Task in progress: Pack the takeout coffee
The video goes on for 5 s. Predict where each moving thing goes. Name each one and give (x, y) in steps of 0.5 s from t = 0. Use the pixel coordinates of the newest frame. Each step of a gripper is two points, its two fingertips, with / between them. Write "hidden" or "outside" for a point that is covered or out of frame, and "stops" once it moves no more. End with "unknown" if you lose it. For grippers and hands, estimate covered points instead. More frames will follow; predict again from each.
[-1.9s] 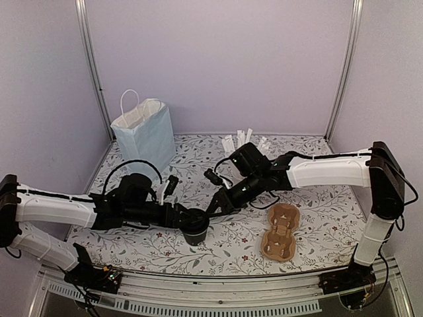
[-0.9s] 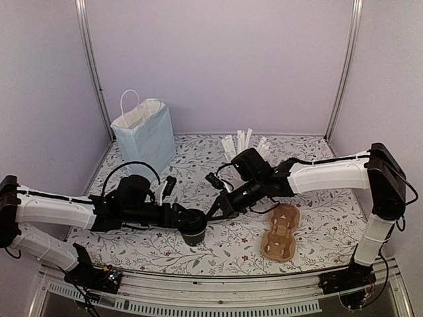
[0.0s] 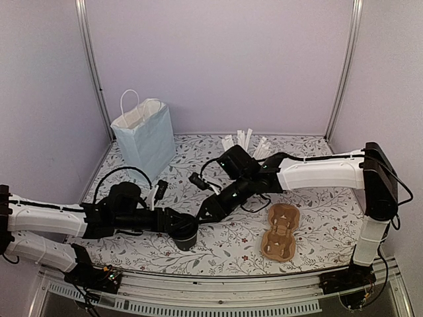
black lidded coffee cup: (184, 232) (182, 232) (182, 232) (184, 233) (186, 233) (189, 232) (184, 235) (182, 241) stops
robot's left gripper: (178, 222)/(187, 221) (176, 222)/(185, 222) (174, 223)/(184, 221) (177, 225)/(187, 224) (181, 225)/(190, 224) (184, 224)/(194, 223) (179, 224)/(193, 226) (172, 224)/(187, 228) (164, 234)/(178, 234) (166, 238)/(179, 237) (154, 234)/(164, 230)
robot's right gripper: (197, 221)/(202, 217) (199, 215)/(202, 210) (200, 231)/(204, 228) (197, 234)/(201, 234) (199, 232)/(202, 234) (201, 234)/(203, 235) (197, 238)/(201, 237) (197, 231)/(201, 229) (194, 224)/(198, 221) (193, 228)/(197, 225) (179, 231)/(182, 212)

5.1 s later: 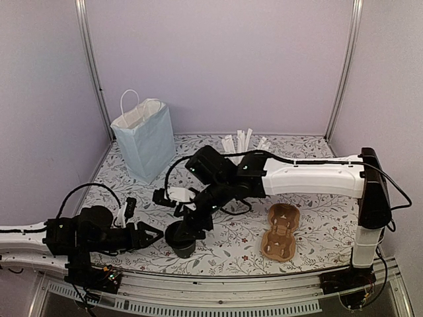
black lidded coffee cup: (182, 239) (182, 237) (184, 236) (191, 234) (194, 227) (198, 222) (192, 224) (200, 228) (208, 230) (213, 229) (217, 230)
robot's left gripper: (153, 238)/(163, 234) (162, 242)/(169, 238) (166, 242)/(172, 239) (171, 238)/(178, 235) (183, 235)/(190, 234) (183, 228)/(195, 228) (175, 219)/(189, 219) (173, 224)/(188, 224) (173, 226)/(188, 226) (194, 221)/(209, 222) (195, 217)/(210, 220)
robot's right gripper: (176, 238)/(177, 215) (176, 240)/(177, 218) (177, 238)/(178, 217) (191, 236)/(191, 211) (198, 230)/(198, 210) (200, 225)/(201, 207) (198, 227)/(199, 208) (198, 229)/(199, 205) (201, 226)/(201, 200) (227, 225)/(228, 201) (230, 239)/(227, 219)

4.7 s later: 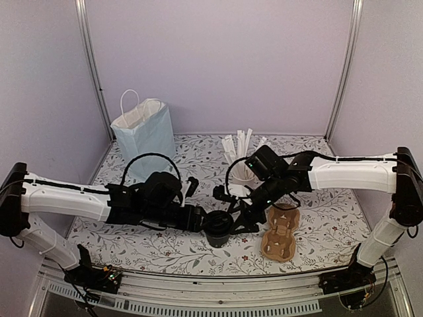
robot's left gripper: (196, 220)/(211, 221) (200, 212)/(214, 215) (205, 224)/(217, 227) (210, 225)/(220, 228) (211, 225)/(220, 228) (210, 223)/(220, 226) (202, 215)/(222, 224) (185, 232)/(200, 232) (195, 237)/(202, 235) (198, 237)/(202, 235) (204, 238)/(204, 238)
robot's right gripper: (230, 234)/(229, 213) (231, 238)/(229, 218) (242, 241)/(242, 234) (236, 233)/(236, 232) (235, 232)/(235, 232) (234, 231)/(235, 232) (238, 228)/(237, 222) (233, 228)/(231, 214) (223, 236)/(218, 214) (220, 238)/(214, 216) (221, 238)/(214, 218)

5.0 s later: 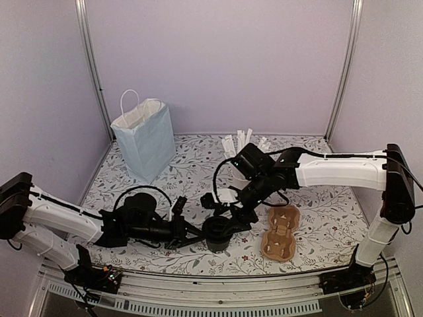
black lidded coffee cup: (217, 234) (228, 240) (238, 247) (235, 244) (230, 239) (226, 236) (226, 235) (219, 228) (197, 191) (190, 167) (195, 163)
robot's left gripper: (204, 238)/(204, 238) (200, 232)/(200, 232) (168, 211)/(191, 212) (167, 205)/(187, 210) (181, 213)/(197, 227) (198, 217)/(206, 242) (211, 222)/(218, 244) (202, 212)/(211, 232) (166, 169)/(183, 177) (179, 155)/(195, 162) (189, 152)/(204, 158)
robot's right gripper: (221, 237)/(215, 219) (225, 256)/(217, 239) (235, 251)/(225, 228) (248, 257)/(240, 232) (243, 258)/(236, 238) (236, 249)/(225, 228) (238, 250)/(227, 230) (244, 242)/(232, 215) (260, 236)/(250, 207) (264, 238)/(257, 209) (264, 235)/(259, 205)

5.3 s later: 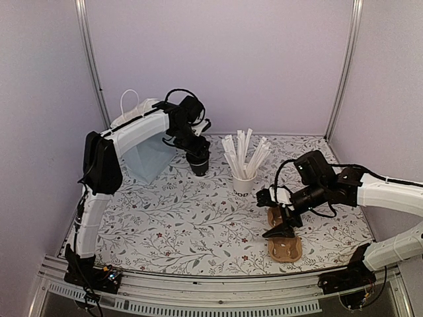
light blue paper bag: (145, 139) (145, 139) (145, 139) (145, 139) (146, 138) (147, 138) (147, 138) (147, 138) (147, 138) (148, 143) (161, 165)
robot's left gripper: (189, 150)/(205, 157) (190, 139)/(210, 150) (159, 102)/(182, 114) (134, 121)/(153, 126) (142, 122)/(150, 125) (141, 127)/(141, 127) (124, 132)/(141, 140) (134, 120)/(153, 128) (146, 113)/(156, 117) (149, 120)/(149, 120) (145, 136)/(145, 136)

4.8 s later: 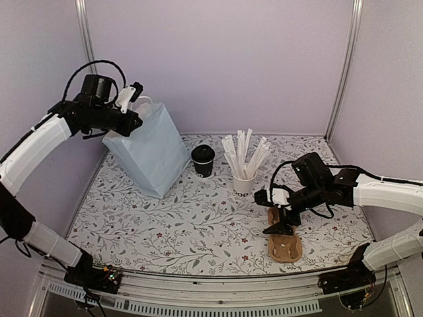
light blue paper bag: (148, 149) (177, 184) (201, 212) stops
brown cardboard cup carrier: (284, 233) (284, 233) (284, 233) (284, 233) (286, 230) (288, 228) (289, 229) (291, 230) (291, 230) (293, 227) (296, 220)
robot's left gripper: (141, 124)/(142, 124) (155, 155)/(155, 155) (190, 190)/(190, 191) (197, 191)/(197, 191) (190, 175)/(195, 196) (158, 163)/(170, 191) (136, 154)/(157, 176) (152, 158)/(169, 174) (142, 143)/(161, 154) (132, 124)/(152, 129) (138, 124)/(156, 130)
robot's right gripper: (264, 232)/(262, 202) (265, 230)/(263, 202) (278, 210)/(282, 184) (285, 210)/(290, 190) (286, 210)/(293, 193) (303, 219)/(313, 203) (310, 218)/(319, 199) (305, 216)/(305, 192) (302, 217)/(296, 197) (299, 217)/(297, 206) (307, 214)/(308, 200)

